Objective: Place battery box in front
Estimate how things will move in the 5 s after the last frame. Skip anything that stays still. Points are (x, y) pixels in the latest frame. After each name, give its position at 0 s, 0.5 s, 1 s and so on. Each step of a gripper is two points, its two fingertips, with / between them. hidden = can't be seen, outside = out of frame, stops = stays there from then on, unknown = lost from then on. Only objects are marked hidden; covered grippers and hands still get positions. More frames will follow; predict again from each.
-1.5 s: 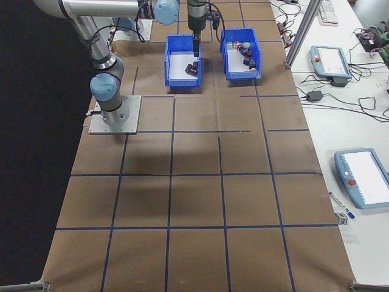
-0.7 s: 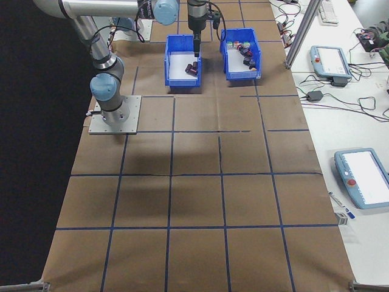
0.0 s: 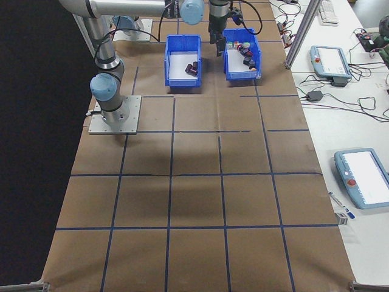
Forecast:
blue bin with dark cylindrical batteries: (183, 61) (183, 61) (183, 61) (183, 61) (183, 61) (183, 61) (183, 61) (183, 61) (187, 58) (190, 54) (199, 50)
blue bin with colored push buttons: (241, 54) (241, 54) (241, 54) (241, 54) (241, 54) (241, 54) (241, 54) (242, 55) (254, 60) (265, 65) (267, 75)
robot's left gripper: outside outside (182, 4)/(190, 11) (167, 24)/(179, 30) (158, 40)/(172, 43) (158, 43)/(172, 46) (159, 49)/(173, 51) (163, 54)/(169, 55) (168, 55)/(168, 55) (170, 54)/(170, 54) (185, 41)/(185, 41)
robot's right gripper: (213, 45)/(219, 56) (226, 42)/(240, 50) (229, 32)/(246, 34) (225, 29)/(241, 27) (220, 35)/(235, 34) (218, 43)/(232, 43) (217, 50)/(227, 49) (224, 50)/(224, 50) (230, 45)/(230, 45) (245, 49)/(245, 49) (253, 74)/(253, 74)

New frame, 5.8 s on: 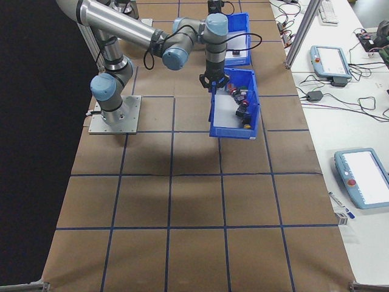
blue bin with dark cylindrical batteries: (233, 40) (236, 46) (240, 53) (242, 58) stops
blue bin with colored push buttons: (235, 104) (232, 104) (229, 104) (224, 102) (209, 95) (195, 88) (190, 81) (190, 74) (189, 67) stops
robot's left gripper: (216, 38)/(216, 38) (226, 48)/(226, 48) (224, 52)/(229, 52) (218, 51)/(233, 50) (211, 36)/(226, 37) (202, 4)/(216, 8) outside outside stops
robot's right gripper: (214, 94)/(214, 94) (206, 94)/(206, 94) (206, 95)/(206, 95) (204, 95)/(204, 95) (184, 91)/(184, 91) (176, 81)/(176, 81) (174, 68)/(174, 68) (175, 60)/(175, 60) (170, 60)/(179, 60) (168, 58)/(182, 58) (173, 49)/(188, 48)

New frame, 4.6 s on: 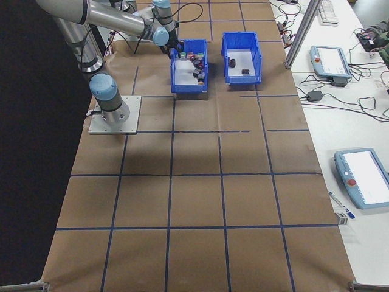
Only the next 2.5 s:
robot's right gripper: (168, 58)/(182, 57) (175, 47)/(190, 47) (196, 41)/(209, 46) (211, 44)/(215, 54) (208, 49)/(208, 60) (207, 47)/(205, 59)

